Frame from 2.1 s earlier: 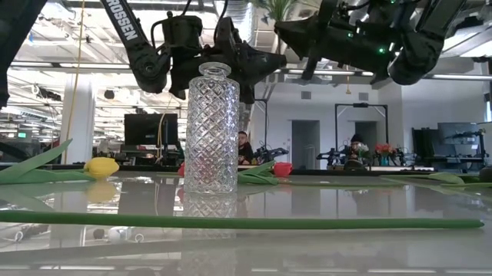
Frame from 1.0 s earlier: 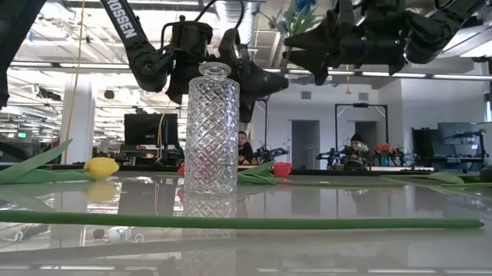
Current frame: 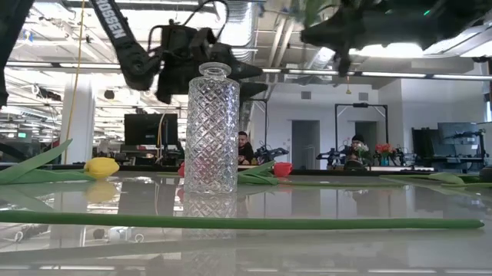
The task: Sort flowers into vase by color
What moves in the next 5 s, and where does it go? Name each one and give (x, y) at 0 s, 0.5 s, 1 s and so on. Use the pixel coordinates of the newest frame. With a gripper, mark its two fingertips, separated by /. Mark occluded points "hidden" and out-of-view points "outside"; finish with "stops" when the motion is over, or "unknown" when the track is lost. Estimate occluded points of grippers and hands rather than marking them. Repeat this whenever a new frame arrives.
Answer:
blue flower sprig: (311, 19) (371, 14) hidden hidden hidden hidden (405, 8) hidden hidden hidden (440, 17)
robot's left gripper: (264, 84)/(260, 71) (228, 84)/(227, 73) (231, 85)/(230, 73) (231, 86)/(232, 74) (231, 87)/(232, 75) (231, 86)/(232, 74) (231, 86)/(232, 74) (231, 88)/(232, 77) (228, 98)/(230, 88) stops
robot's right gripper: (301, 35)/(301, 37) (385, 30)/(385, 31) outside outside outside outside outside outside outside outside outside

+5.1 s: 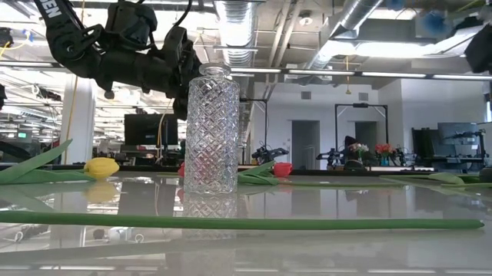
blue flower sprig: (440, 17) (444, 15) (454, 18) stops
dark tulip with leaves: (444, 178) (444, 178) (444, 178) (444, 178) (444, 178) (444, 178) (444, 178) (442, 175) (427, 166) (407, 177) (405, 179)
robot's left gripper: (229, 95)/(230, 85) (229, 96)/(230, 87) (224, 112)/(225, 104) (223, 114)/(223, 108) (226, 104)/(224, 97) (225, 107)/(223, 100) (225, 106)/(223, 100) (226, 105)/(224, 98) stops
robot's right gripper: outside (449, 109)/(447, 114) (376, 55)/(377, 57) (382, 108)/(389, 109) (389, 143)/(401, 142) (399, 168)/(410, 167) (421, 178)/(429, 174) (424, 175)/(424, 175) (379, 138)/(379, 138) (371, 148)/(380, 151) (359, 180)/(368, 180)

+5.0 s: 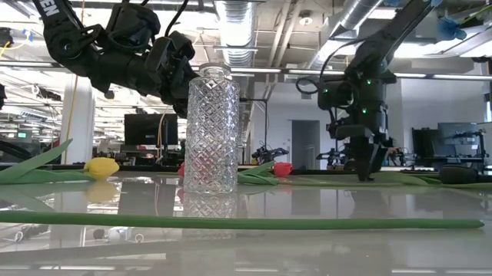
dark tulip with leaves: (405, 179) (425, 173) (392, 98) (381, 33) (340, 36) (317, 49) (290, 48) (281, 46) (281, 42) (261, 21) (250, 30)
robot's left gripper: (227, 102)/(225, 95) (226, 103)/(225, 97) (226, 103)/(225, 97) (235, 59)/(233, 45) (258, 50)/(258, 33) (260, 57)/(263, 42) (261, 53)/(262, 39) (258, 52)/(258, 52) (254, 62)/(254, 62) (261, 20)/(261, 20) (264, 14)/(264, 14)
robot's right gripper: (359, 180)/(368, 180) (375, 172)/(375, 172) (354, 83)/(354, 83) (356, 9)/(356, 8) (320, 41)/(319, 40) (296, 49)/(296, 48) (275, 47)/(274, 46) (269, 49)/(265, 43) (278, 60)/(271, 41) (283, 32)/(280, 37) (263, 5)/(256, 17)

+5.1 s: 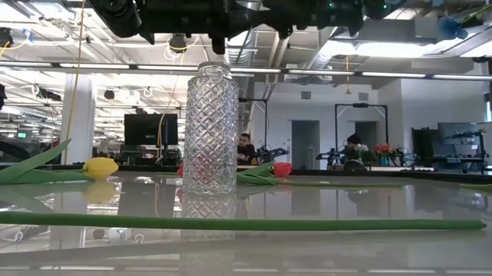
dark tulip with leaves: (248, 32) (251, 32) (261, 25) hidden hidden hidden hidden hidden hidden hidden hidden
robot's left gripper: (264, 18)/(264, 18) (264, 18)/(264, 18) (263, 24)/(263, 24) (241, 52)/(243, 44) (230, 57)/(231, 47) stops
robot's right gripper: (264, 1)/(256, 13) outside/(249, 4) (250, 9)/(250, 9) outside outside outside outside outside outside outside outside

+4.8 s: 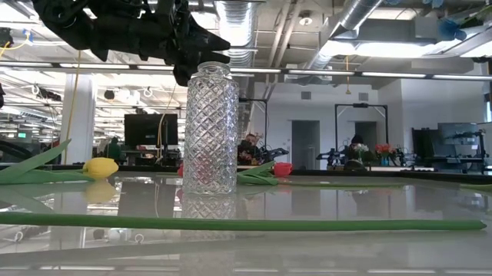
blue flower sprig: (455, 19) (446, 21) stops
robot's left gripper: (230, 58)/(230, 47) (229, 59)/(230, 48) (229, 60)/(230, 49) (230, 58)/(230, 46) (225, 67)/(221, 54) (197, 99)/(191, 85) (175, 112)/(166, 97) (82, 79)/(45, 44) (75, 31)/outside (50, 132)/outside (32, 248)/outside

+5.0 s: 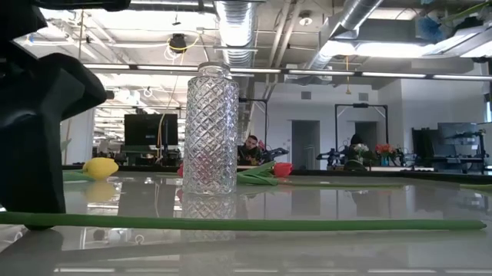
dark flower with long bare stem: (232, 225) (171, 90) (162, 17) (185, 15) (204, 34) (204, 35) (205, 35) (217, 28) (232, 18) (247, 8) (250, 17)
robot's left gripper: (32, 248)/outside (34, 188)/(33, 189) outside (197, 34)/(197, 34) (197, 39)/(197, 39) (197, 40)/(197, 40) (198, 40)/(198, 40) (203, 30)/(201, 25) outside outside outside
robot's right gripper: outside outside outside (277, 5)/(275, 15) (261, 33)/(258, 45) (263, 34)/(260, 46) (266, 42)/(265, 46) (278, 60)/(277, 61) (272, 16)/(271, 17) outside (227, 3)/(226, 4)

